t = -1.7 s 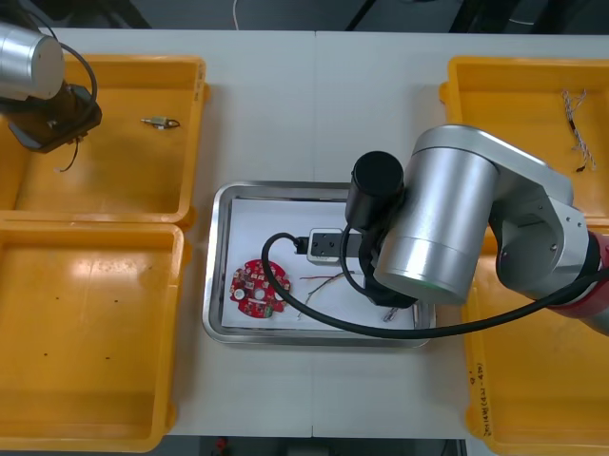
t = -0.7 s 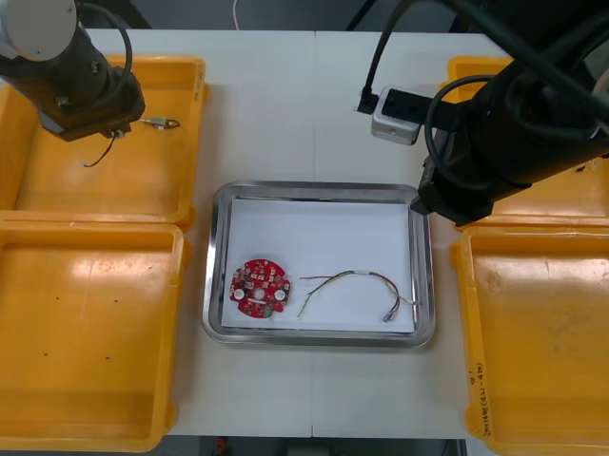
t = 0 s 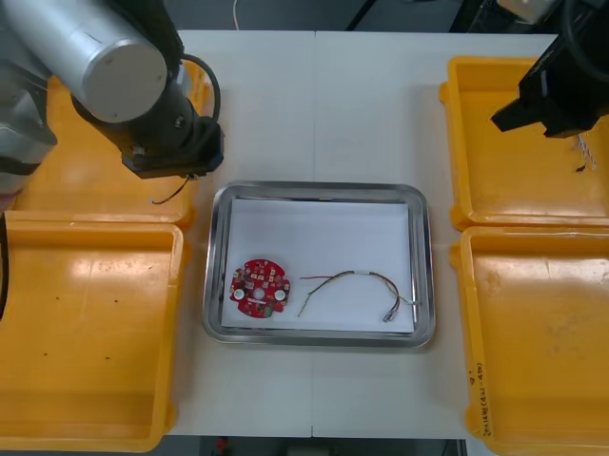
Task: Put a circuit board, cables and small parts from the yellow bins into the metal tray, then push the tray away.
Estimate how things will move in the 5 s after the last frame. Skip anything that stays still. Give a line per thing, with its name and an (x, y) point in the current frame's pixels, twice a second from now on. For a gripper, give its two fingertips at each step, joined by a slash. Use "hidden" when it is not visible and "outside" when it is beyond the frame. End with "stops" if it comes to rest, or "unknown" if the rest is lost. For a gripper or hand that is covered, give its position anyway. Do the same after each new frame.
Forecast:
small blue part with black lead: (188, 172) (220, 205) (247, 232) (252, 235) stops
left gripper: (187, 174)/(200, 171) (218, 203)/(231, 203) (244, 228)/(256, 228) (249, 230)/(261, 231) (251, 233)/(267, 233) (239, 227)/(270, 228) (208, 201)/(243, 200) (161, 180)/(200, 174) (125, 168)/(163, 155) (88, 156)/(127, 137) (93, 132)/(124, 108)
right gripper: (494, 122)/(547, 135) outside outside outside outside outside outside outside outside (591, 121)/(607, 126) (580, 139)/(607, 142)

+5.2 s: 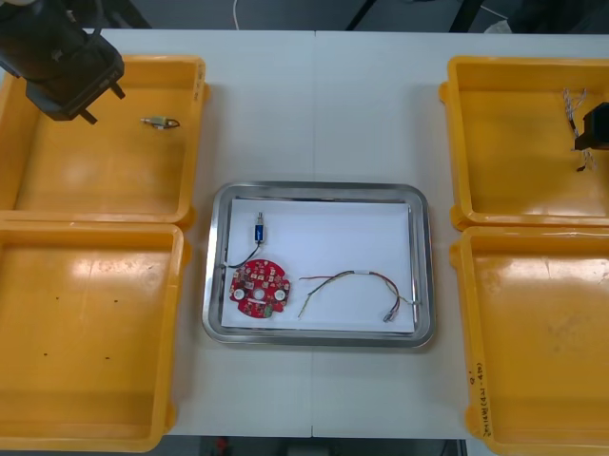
small yellow part with black lead: (161, 123) (161, 123) (161, 123) (161, 123) (161, 123) (159, 121) (158, 121) (158, 121) (158, 121) (157, 122) (135, 112)
twisted thin wire bundle with black sleeve: (576, 130) (576, 130) (576, 130) (576, 130) (574, 130) (569, 134) (558, 140) (548, 154) (547, 161) (545, 165) (544, 165)
left gripper: (94, 123)/(123, 97) (108, 120)/(132, 93) (128, 124)/(146, 96) (147, 139)/(167, 113) (150, 141)/(171, 117) (150, 135)/(168, 116) (152, 129)/(165, 116) (153, 126)/(163, 117) (153, 127)/(163, 118) (154, 129)/(163, 118) (132, 121)/(143, 109)
right gripper: (576, 146)/(607, 148) (566, 161)/(599, 162) (559, 170)/(590, 172) (565, 167)/(588, 168) (563, 165)/(578, 166) (561, 155)/(573, 156) (560, 142)/(571, 144) (561, 147)/(572, 150) (557, 157)/(569, 160) (555, 163)/(568, 166) (550, 170)/(579, 173)

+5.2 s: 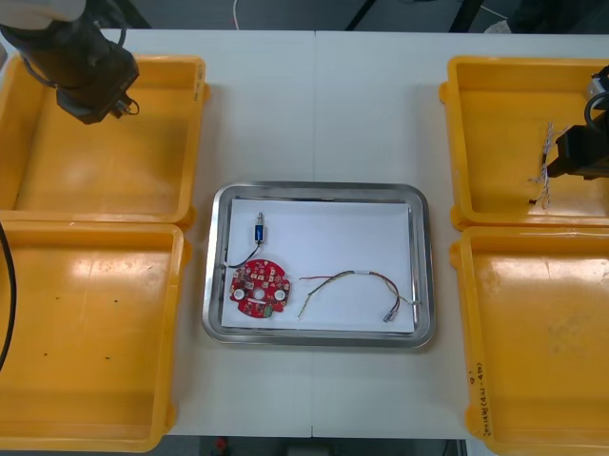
small yellow part with black lead: (120, 105) (87, 96) (118, 110) (148, 123) (147, 136) (146, 149) (145, 160) stops
left gripper: (117, 115)/(128, 103) (83, 108)/(98, 96) (113, 120)/(130, 110) (143, 132)/(162, 124) (141, 143)/(160, 137) (139, 154)/(158, 150) (138, 162)/(156, 160) stops
right gripper: (547, 174)/(585, 178) (555, 169)/(595, 174) (554, 151)/(592, 158) (553, 133)/(590, 142) (544, 141)/(580, 150) (536, 149)/(570, 158) (528, 155)/(561, 164) (524, 156)/(556, 165) (523, 163)/(556, 172) (525, 164)/(553, 171) (537, 160)/(547, 163)

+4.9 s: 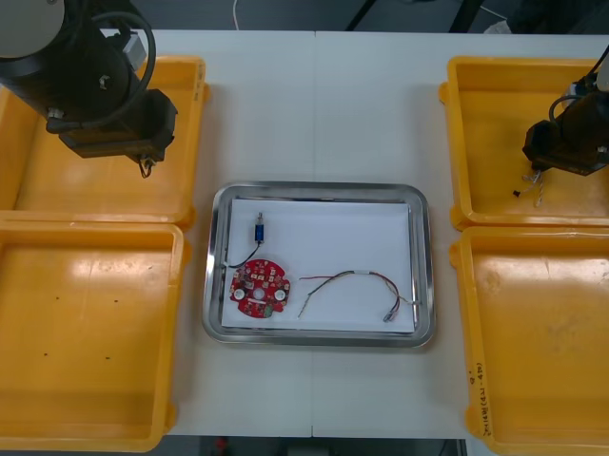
twisted thin wire bundle with black sleeve: (541, 164) (555, 141) (569, 107) (585, 57) (518, 71) (451, 129) (414, 165) (383, 194) (366, 214) (356, 229) (346, 231)
right gripper: (534, 164)/(544, 167) (549, 142)/(560, 145) (564, 109)/(576, 111) (580, 59)/(593, 61) (515, 74)/(526, 79) (447, 128)/(456, 134) (412, 163)/(419, 170) (383, 193)/(388, 201) (366, 211)/(371, 220) (356, 226)/(359, 234) (346, 227)/(348, 236)

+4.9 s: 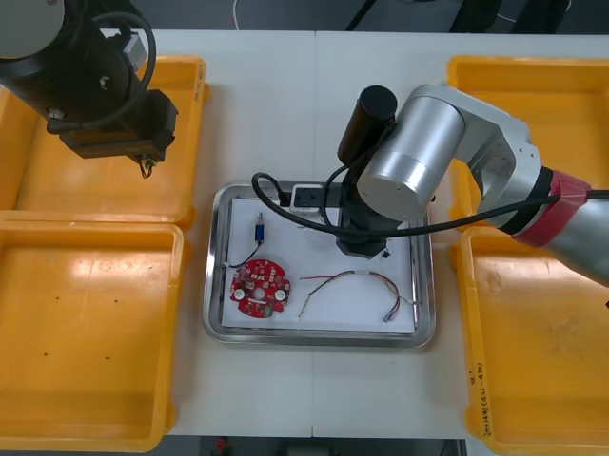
small yellow part with black lead: (145, 160) (145, 160) (146, 160) (146, 160) (146, 160) (154, 161) (172, 163) (217, 178) (255, 206) (266, 219) (271, 228)
left gripper: (138, 162)/(156, 160) (139, 162)/(157, 160) (139, 162)/(157, 160) (139, 162)/(157, 160) (139, 163)/(158, 160) (147, 163)/(165, 161) (165, 164)/(183, 162) (210, 176)/(226, 177) (250, 201)/(263, 204) (261, 214)/(275, 218) (265, 224)/(280, 228)
right gripper: (345, 227)/(347, 236) (347, 226)/(349, 238) (348, 224)/(351, 246) (369, 217)/(378, 245) (390, 189)/(421, 203) (444, 162)/(488, 173) (527, 154)/(573, 170) outside outside outside outside

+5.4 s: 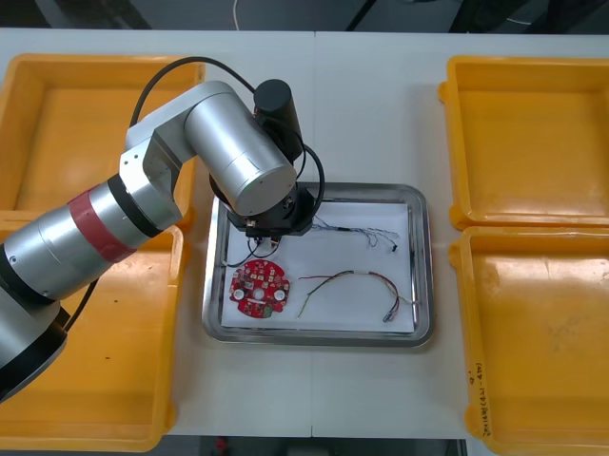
left gripper: (269, 231)/(285, 236) (237, 213)/(263, 216) (204, 196)/(241, 196) (158, 188)/(200, 184) (104, 185)/(147, 177) (55, 211)/(93, 205) (13, 237)/(48, 232) (4, 256)/(40, 248) stops
right gripper: outside outside (606, 257)/(607, 273) (585, 261)/(604, 277) (550, 267)/(596, 284) (491, 272)/(532, 292) (428, 280)/(461, 305) (365, 297)/(386, 327) (338, 305)/(347, 338) (328, 323)/(332, 353) (328, 334)/(331, 361)

